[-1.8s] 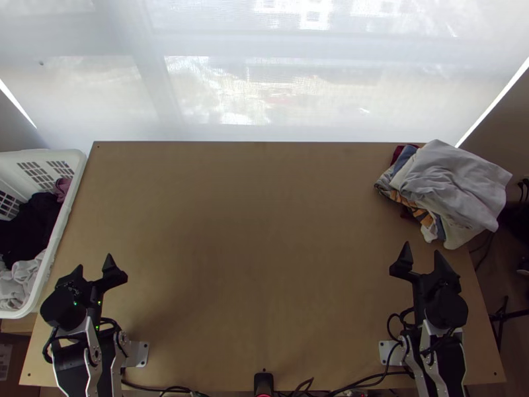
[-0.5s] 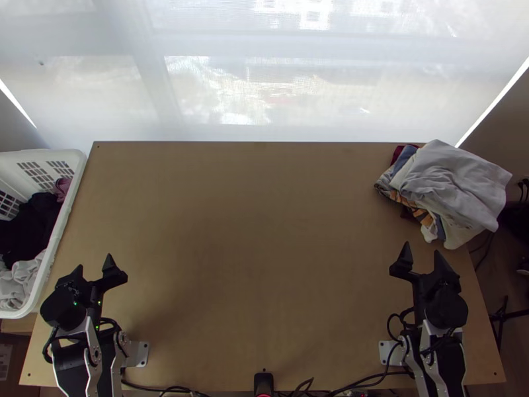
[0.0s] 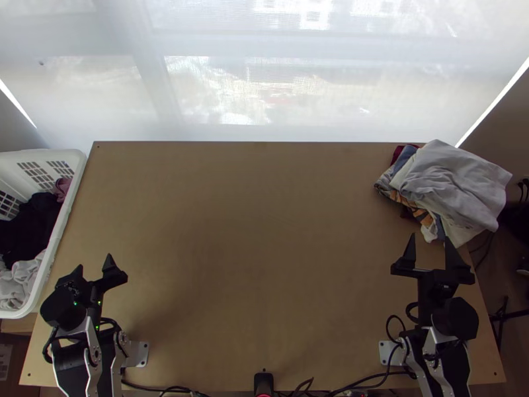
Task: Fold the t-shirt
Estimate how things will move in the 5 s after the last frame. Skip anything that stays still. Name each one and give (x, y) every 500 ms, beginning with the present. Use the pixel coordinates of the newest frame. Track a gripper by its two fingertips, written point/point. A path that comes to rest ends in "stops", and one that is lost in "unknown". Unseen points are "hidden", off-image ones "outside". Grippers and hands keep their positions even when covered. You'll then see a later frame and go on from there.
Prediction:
black t-shirt: (26, 229) (26, 229) (26, 229) (26, 229) (26, 229) (26, 229) (26, 229) (26, 229) (25, 223) (23, 214) (19, 212)
robot's left gripper: (83, 265)/(113, 255) (83, 265)/(113, 255) (86, 259)/(118, 253) (27, 231)/(58, 213) outside/(17, 207) (18, 235)/(38, 217) (40, 225)/(58, 209) (57, 227)/(66, 219) (46, 203)/(46, 203) outside outside
robot's right gripper: (409, 232)/(445, 235) (423, 201)/(467, 203) (422, 192)/(467, 194) (423, 192)/(469, 192) (429, 195)/(476, 196) (428, 204)/(473, 205) (432, 212)/(477, 213) (438, 221)/(484, 223) (442, 227)/(488, 229) (444, 224)/(491, 227) (443, 230)/(490, 234)

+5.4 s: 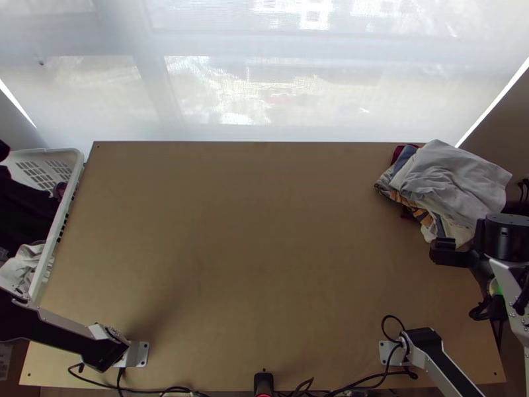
black t-shirt: (17, 211) (17, 232) (17, 252) (17, 255) (17, 255) (17, 255) (17, 255) (17, 255) (17, 255) (17, 255) (19, 240)
robot's left gripper: outside outside outside outside (11, 253)/(22, 236) (25, 270)/(35, 255) (16, 265)/(26, 250) (8, 253)/(8, 253) outside (15, 257)/(27, 242) (21, 257)/(30, 247)

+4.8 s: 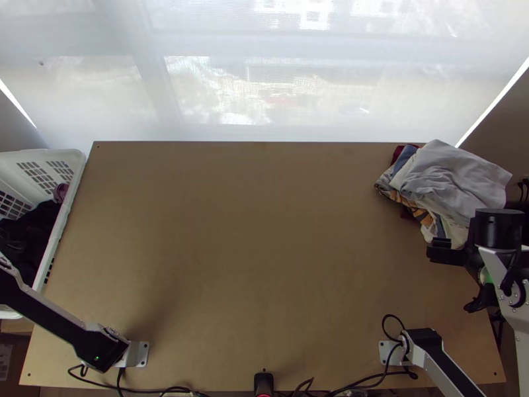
black t-shirt: (17, 255) (23, 219) (29, 183) (35, 147) (238, 217) (255, 262) (252, 261) (252, 261) (252, 261) (238, 248) (219, 236)
robot's left gripper: (17, 259)/(30, 244) (23, 250)/(23, 250) outside outside (194, 170)/(194, 170) (226, 231)/(226, 232) (180, 230)/(208, 237) (172, 249)/(201, 262) (196, 266)/(221, 285) (179, 209)/(204, 217) (145, 192)/(173, 197)
robot's right gripper: (440, 243)/(485, 247) (442, 243)/(487, 248) (441, 243)/(486, 248) (442, 244)/(487, 249) (447, 245)/(493, 252) (449, 248)/(495, 256) (425, 246)/(469, 242) (380, 232)/(414, 212) (355, 226)/(385, 205) (353, 223)/(383, 203) (350, 219)/(379, 198)

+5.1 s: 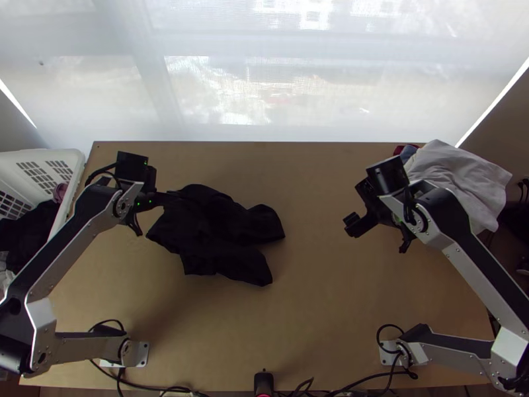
black t-shirt: (216, 234) (216, 234) (216, 234) (216, 234) (216, 234) (216, 228) (255, 202) (319, 163) (305, 160) (259, 181) (267, 200)
robot's left gripper: (146, 195)/(175, 200) (124, 213)/(156, 216) (106, 238)/(139, 237) (102, 244)/(136, 243) (101, 248)/(134, 246) (102, 247)/(135, 244) (99, 242)/(133, 239) (96, 245)/(130, 242) (93, 248)/(127, 244) (92, 251)/(126, 246) (107, 246)/(140, 244)
robot's right gripper: (349, 218)/(377, 197) (300, 224)/(323, 198) (258, 244)/(275, 218) (249, 255)/(263, 231) (250, 236)/(252, 233) (260, 203)/(260, 203) (297, 134)/(297, 134) (343, 53)/(344, 53) (304, 28)/(304, 28) (258, 59)/(258, 59) (325, 106)/(325, 106)

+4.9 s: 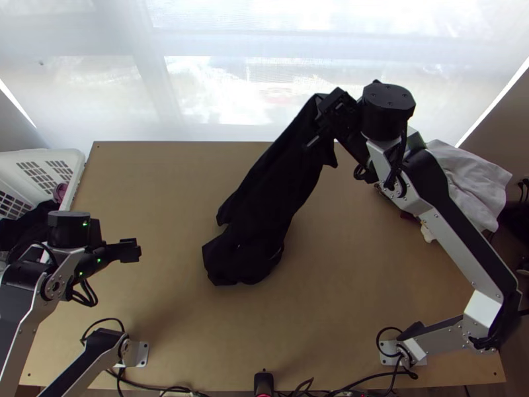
black t-shirt: (266, 197) (273, 215) (276, 222) (276, 222) (276, 222) (276, 222) (276, 222) (276, 222) (274, 221) (267, 221) (211, 211)
robot's left gripper: (102, 248)/(136, 245) (126, 240)/(158, 241) (125, 243)/(157, 244) (114, 254)/(146, 252) (109, 263)/(141, 261) (110, 264)/(143, 261) (111, 264)/(143, 261) (112, 264)/(144, 262) (113, 263)/(145, 261) (113, 261)/(146, 259) (113, 258)/(145, 256)
robot's right gripper: (312, 94)/(312, 94) (342, 149)/(365, 132) (312, 198)/(336, 173) (282, 269)/(295, 240) (260, 287)/(268, 261) (257, 248)/(257, 248) (261, 241)/(263, 236) (255, 262)/(264, 242) (256, 259)/(257, 256) (238, 220)/(238, 220) (193, 151)/(193, 150)

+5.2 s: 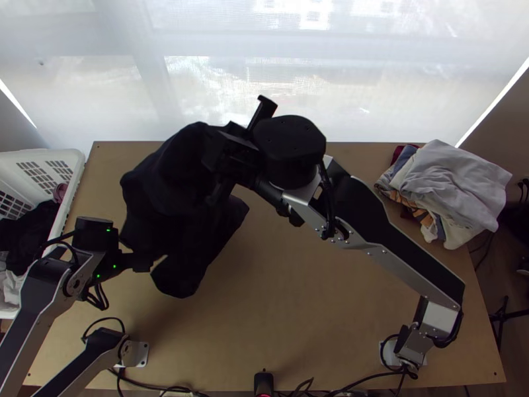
black t-shirt: (184, 207) (222, 209) (261, 212) (277, 213) (278, 214) (279, 215) (275, 205) (267, 195) (251, 185) (236, 176) (240, 225)
robot's left gripper: (115, 259)/(147, 258) (126, 256)/(157, 257) (138, 248)/(168, 251) (175, 223)/(203, 227) (204, 214)/(231, 219) (224, 215)/(230, 216) (218, 197)/(218, 197) (170, 136)/(170, 136) (105, 88)/(105, 88) (103, 112)/(103, 112) (91, 198)/(91, 198)
robot's right gripper: (195, 124)/(196, 124) (278, 140)/(278, 140) (351, 182)/(351, 182) (366, 194)/(366, 194) (362, 195)/(363, 195) (363, 197)/(363, 197) (364, 188)/(364, 188) (366, 145)/(366, 144) (367, 109)/(368, 109) (386, 119)/(386, 118) (405, 185)/(406, 184)

